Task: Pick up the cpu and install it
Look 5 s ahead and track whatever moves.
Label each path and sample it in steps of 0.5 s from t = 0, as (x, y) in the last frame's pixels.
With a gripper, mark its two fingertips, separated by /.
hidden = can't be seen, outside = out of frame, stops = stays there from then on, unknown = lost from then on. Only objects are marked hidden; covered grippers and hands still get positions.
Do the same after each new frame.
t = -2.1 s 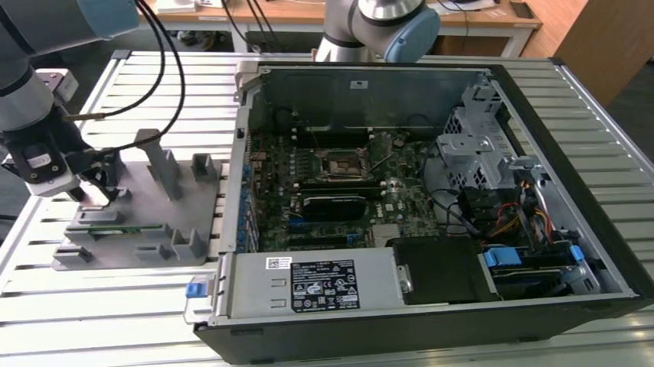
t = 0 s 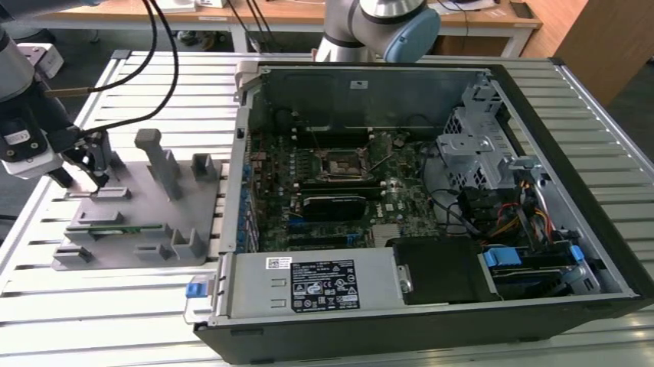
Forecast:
square silver CPU: (83, 181) (82, 180) (79, 178) (75, 175) (70, 169) (64, 161) (57, 154) (48, 143) (38, 133) (29, 122) (21, 111)
gripper: (103, 186)/(73, 187) (102, 185)/(71, 185) (101, 183)/(70, 184) (99, 181)/(68, 181) (96, 176)/(64, 176) (90, 167)/(57, 168) (83, 158)/(49, 158) (76, 147)/(41, 148) (69, 137)/(33, 138) (62, 126)/(24, 127) (54, 115)/(16, 115)

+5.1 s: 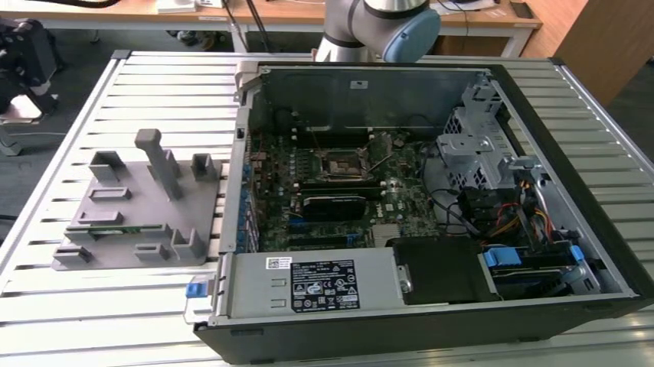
square silver CPU: (19, 109) (11, 98) (12, 94) (18, 94) (28, 94) (37, 95) (46, 95) (53, 94) (60, 94) (67, 94) (78, 94)
gripper: (53, 113)/(14, 113) (45, 101)/(5, 102) (44, 97)/(3, 98) (50, 97)/(10, 98) (66, 97)/(26, 98) (74, 97)/(34, 98) (79, 97)/(39, 98) (84, 97)/(44, 98) (90, 97)/(51, 98) (98, 97)/(59, 98) (108, 97)/(69, 98)

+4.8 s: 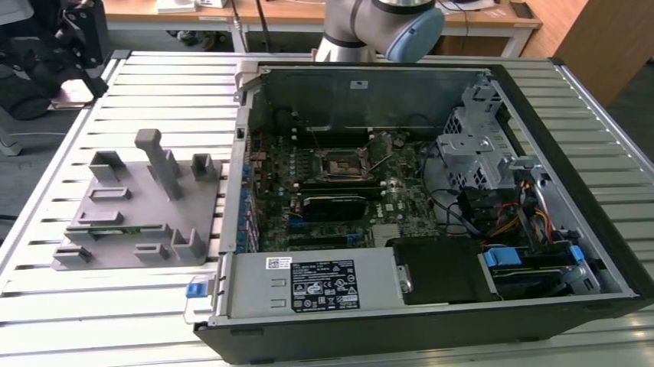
square silver CPU: (72, 94) (88, 93) (104, 93) (120, 93) (132, 93) (145, 93) (157, 93) (167, 93) (176, 93) (184, 93) (189, 93)
gripper: (104, 97)/(65, 98) (117, 97)/(78, 98) (131, 97)/(92, 97) (145, 97)/(106, 97) (158, 97)/(120, 97) (172, 96)/(134, 97) (184, 96)/(146, 97) (196, 97)/(158, 97) (202, 97)/(164, 97) (208, 97)/(170, 97) (213, 97)/(176, 97)

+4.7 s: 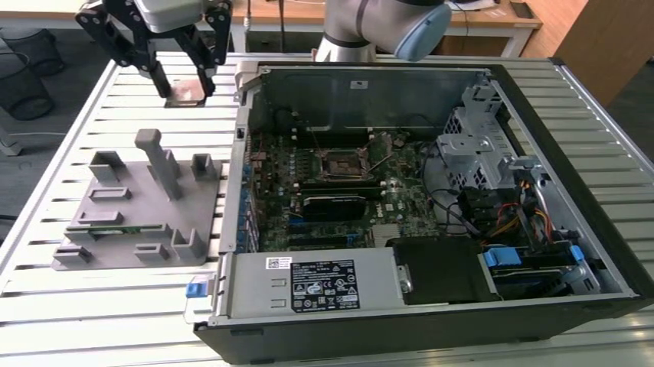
square silver CPU: (186, 93) (192, 93) (199, 93) (207, 93) (225, 92) (243, 91) (259, 90) (276, 89) (294, 89) (313, 88) (331, 87)
gripper: (210, 97)/(172, 97) (215, 97)/(178, 97) (221, 97)/(184, 98) (232, 97)/(196, 98) (249, 96)/(213, 97) (267, 95)/(231, 96) (284, 94)/(249, 95) (293, 93)/(258, 94) (321, 92)/(288, 92) (335, 91)/(301, 91) (347, 90)/(314, 91)

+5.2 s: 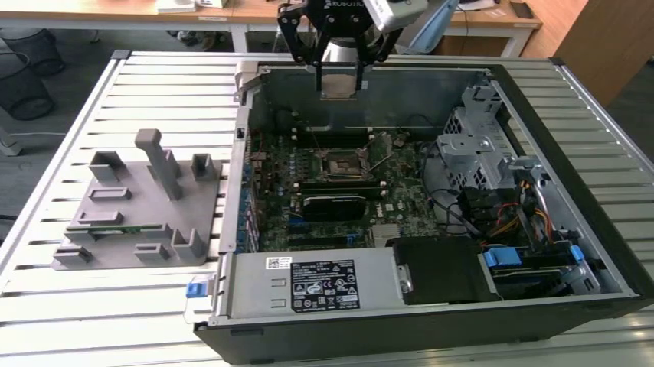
gripper: (352, 91)/(320, 91) (364, 91)/(332, 92) (365, 92)/(333, 92) (366, 92)/(333, 92) (366, 93)/(334, 92) (366, 94)/(334, 92) (366, 95)/(334, 92) stops

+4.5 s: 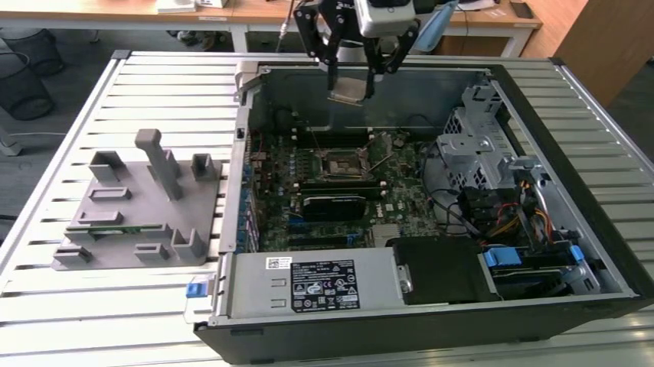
gripper: (366, 98)/(335, 91) (366, 99)/(336, 91) (366, 100)/(336, 91) (366, 102)/(337, 91) (365, 103)/(337, 91) (364, 105)/(338, 92) (362, 107)/(339, 92) (361, 108)/(340, 92) (360, 109)/(341, 92) stops

